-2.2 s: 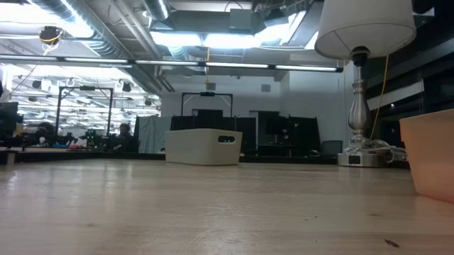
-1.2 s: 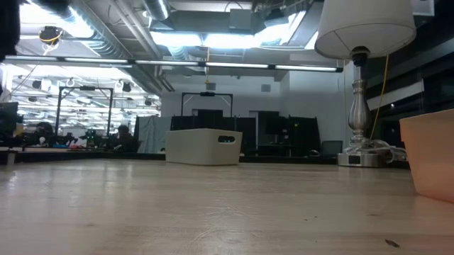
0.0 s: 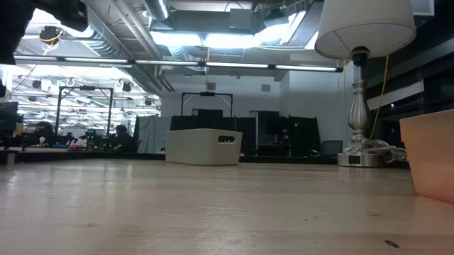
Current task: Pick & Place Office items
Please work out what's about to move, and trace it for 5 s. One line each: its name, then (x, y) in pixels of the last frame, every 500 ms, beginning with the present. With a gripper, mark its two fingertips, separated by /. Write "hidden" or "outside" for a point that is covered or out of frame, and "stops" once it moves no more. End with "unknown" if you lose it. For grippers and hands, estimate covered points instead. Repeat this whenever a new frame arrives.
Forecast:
robot's left gripper: outside outside outside outside (44, 21)/outside (22, 20)/outside stops
robot's right gripper: outside outside outside outside outside/(438, 32) outside/(437, 55) stops

